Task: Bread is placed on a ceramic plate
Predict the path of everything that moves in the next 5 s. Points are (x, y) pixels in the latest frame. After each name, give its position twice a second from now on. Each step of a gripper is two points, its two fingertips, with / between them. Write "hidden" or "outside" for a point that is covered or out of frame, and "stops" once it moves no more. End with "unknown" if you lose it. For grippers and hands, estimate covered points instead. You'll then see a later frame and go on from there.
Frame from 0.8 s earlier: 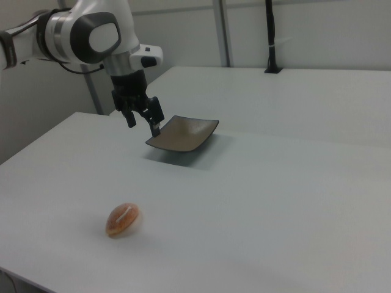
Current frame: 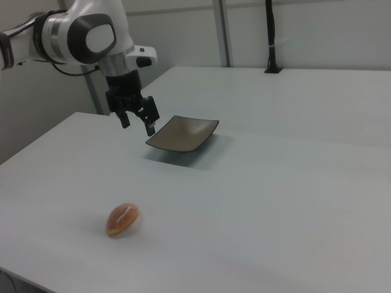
oval bread roll: (122, 220) (122, 220) (122, 220) (122, 220) (121, 220) (121, 219) (134, 193) (146, 166) (159, 141) (165, 139) (171, 137)
gripper: (152, 134)/(129, 127) (142, 155)/(119, 148) (129, 188)/(105, 182) (136, 207)/(113, 201) (135, 214)/(112, 208) (127, 217)/(119, 214) (130, 206)/(122, 203) (145, 168)/(138, 164) (164, 142)/(157, 138) (173, 137)/(168, 133) (175, 135)/(169, 129)

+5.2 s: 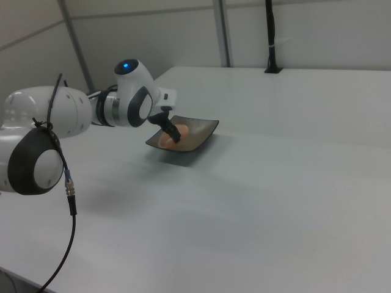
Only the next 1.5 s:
gripper: (177, 140)/(167, 130) (178, 144)/(166, 132) (181, 139)/(167, 127) (170, 141)/(151, 136)

